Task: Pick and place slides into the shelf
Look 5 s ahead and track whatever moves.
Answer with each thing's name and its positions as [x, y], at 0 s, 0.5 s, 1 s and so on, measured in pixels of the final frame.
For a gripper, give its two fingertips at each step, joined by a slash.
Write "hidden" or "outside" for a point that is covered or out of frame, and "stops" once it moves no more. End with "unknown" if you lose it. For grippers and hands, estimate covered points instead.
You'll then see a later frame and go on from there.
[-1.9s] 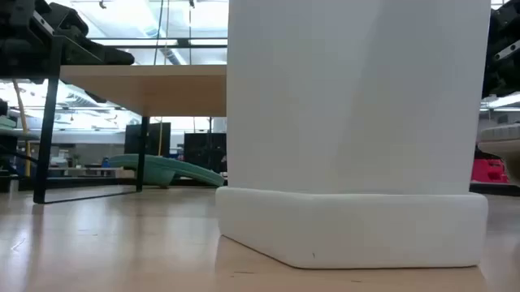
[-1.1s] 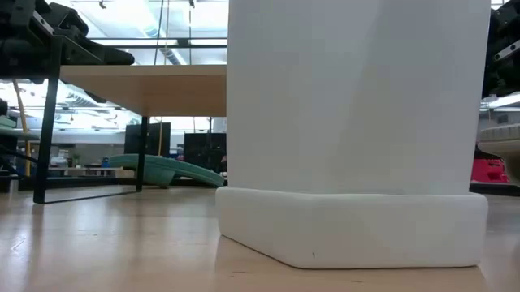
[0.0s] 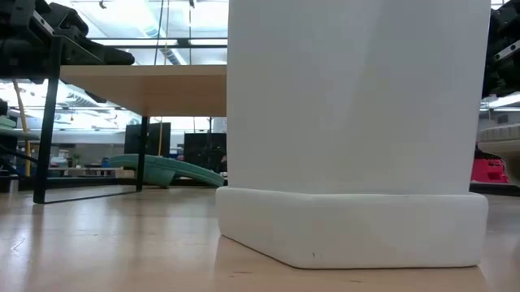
left gripper: [133, 58]/[132, 62] [133, 58]/[132, 62] [133, 58]/[132, 62] [133, 58]/[132, 62] [133, 58]/[132, 62] [133, 58]/[132, 62] [133, 57]/[133, 61] [133, 54]/[134, 59] [126, 36]/[127, 41] [110, 0]/[106, 0] [117, 0]/[116, 2]
right gripper: [402, 71]/[404, 76] [402, 71]/[404, 76] [402, 71]/[404, 76] [402, 71]/[404, 76] [402, 71]/[404, 76] [402, 71]/[404, 76] [401, 71]/[403, 76] [396, 68]/[399, 75] [384, 59]/[388, 68] [370, 45]/[375, 55] outside

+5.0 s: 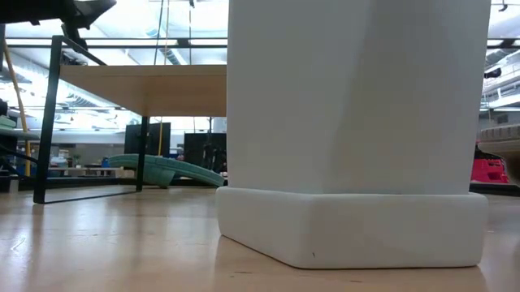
left gripper: [117, 0]/[116, 2] [149, 2]/[145, 15] [159, 9]/[152, 20] [167, 15]/[158, 24] [168, 15]/[160, 24] [168, 19]/[160, 28] [168, 21]/[160, 30] [171, 16]/[164, 21] [185, 12]/[180, 15] [206, 10]/[202, 15] [227, 7]/[224, 15]

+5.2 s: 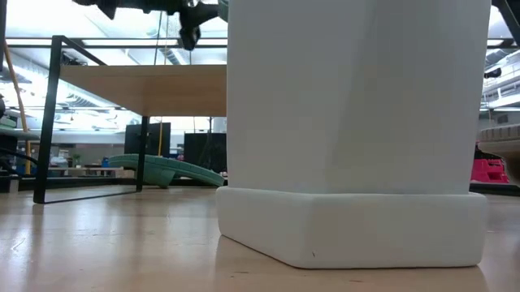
green slide sandal: [258, 6] hidden [266, 34] [266, 39] [257, 39] [254, 37] [257, 34] hidden hidden hidden hidden
left gripper: [236, 6]/[232, 15] [265, 10]/[260, 19] [262, 12]/[257, 23] [252, 12]/[248, 24] [251, 17]/[246, 27] [253, 18]/[248, 27] [256, 14]/[251, 23] [256, 11]/[252, 19] outside outside outside

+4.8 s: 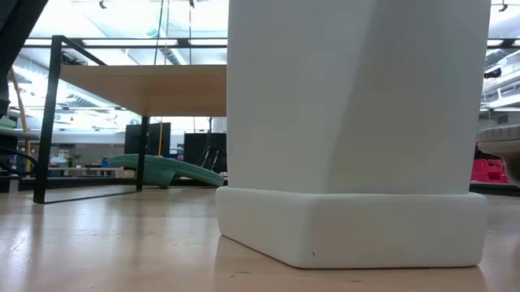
wooden shelf with black metal frame: [255, 112] [255, 112] [255, 112] [255, 112] [255, 112] [258, 111] [260, 111] [260, 111] [260, 111] [260, 111] [266, 109]

